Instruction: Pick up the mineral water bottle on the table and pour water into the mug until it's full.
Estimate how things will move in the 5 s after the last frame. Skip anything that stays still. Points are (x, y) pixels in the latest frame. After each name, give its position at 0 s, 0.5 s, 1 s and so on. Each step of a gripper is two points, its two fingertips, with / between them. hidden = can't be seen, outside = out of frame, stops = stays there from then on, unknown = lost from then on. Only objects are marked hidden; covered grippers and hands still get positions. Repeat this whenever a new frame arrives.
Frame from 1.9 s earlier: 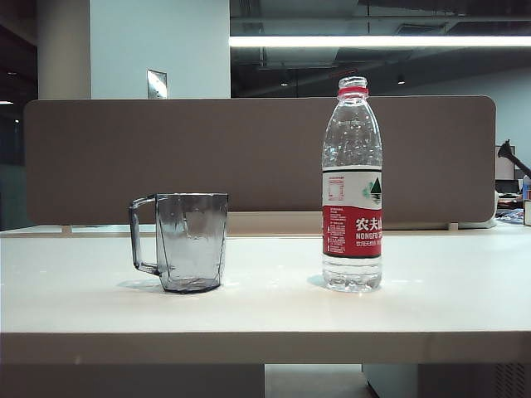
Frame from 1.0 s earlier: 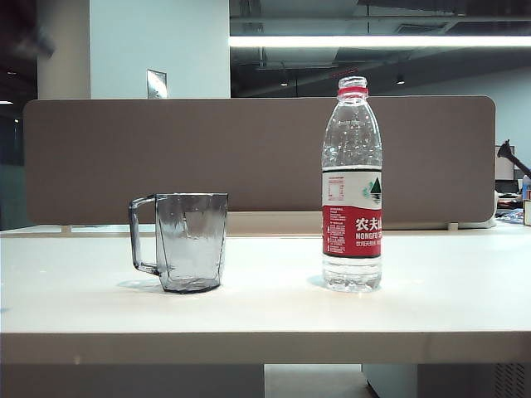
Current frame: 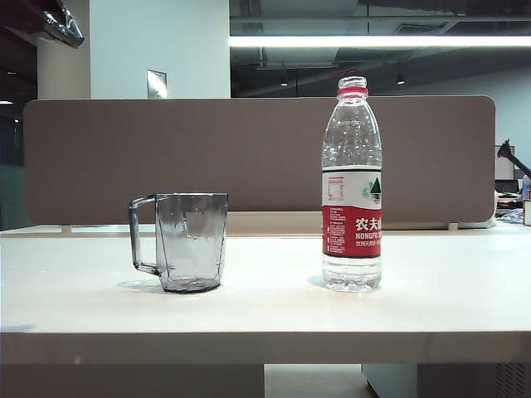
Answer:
robot's right gripper: outside outside outside outside outside outside (489, 115)/(490, 115) (463, 186)/(464, 186) (417, 192)/(445, 199) (368, 178)/(438, 189) (329, 207)/(396, 212)

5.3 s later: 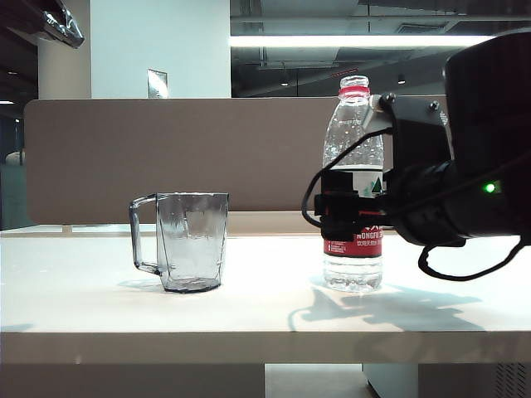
clear water bottle with red label: (352, 185) (352, 185) (352, 185) (340, 175) (323, 148) (306, 123) (310, 134) (315, 140) (319, 135) (322, 122) (324, 117)
robot's right gripper: (322, 216)/(386, 221) (310, 195)/(370, 202) (317, 205)/(358, 209) (322, 209)/(350, 204) (307, 168)/(328, 155) (302, 151)/(318, 134) (312, 165)/(320, 143) (324, 166)/(325, 141) (330, 163)/(328, 138) (331, 142)/(328, 117) (337, 136)/(331, 112)

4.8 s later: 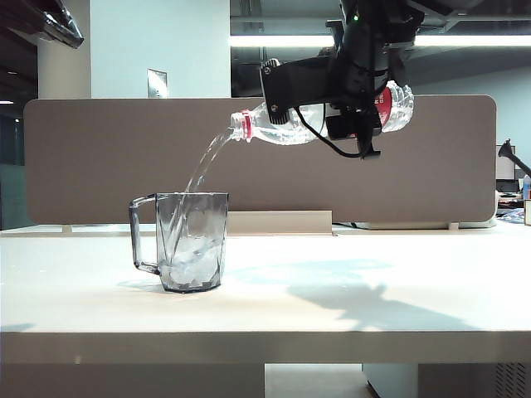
clear water bottle with red label: (323, 117) (326, 117) (320, 122) (311, 130) (305, 151) (310, 174) (302, 184) stops
robot's right gripper: (334, 137)/(329, 112) (340, 136)/(332, 111) (339, 134)/(331, 109) (319, 152)/(321, 128) (287, 171)/(311, 165) (277, 197)/(309, 203) (261, 209)/(316, 217) (268, 198)/(324, 204) (320, 191)/(382, 197) (415, 179)/(418, 180) (460, 214)/(461, 214)

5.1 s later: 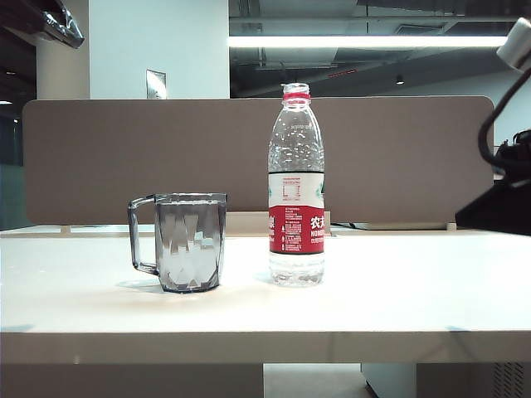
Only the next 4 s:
robot's left gripper: (77, 43)/(77, 43) (77, 43)/(77, 43) (77, 43)/(77, 43) (77, 43)/(77, 43) (77, 43)/(77, 43) outside outside outside outside
robot's right gripper: (462, 217)/(463, 218) outside outside outside stops

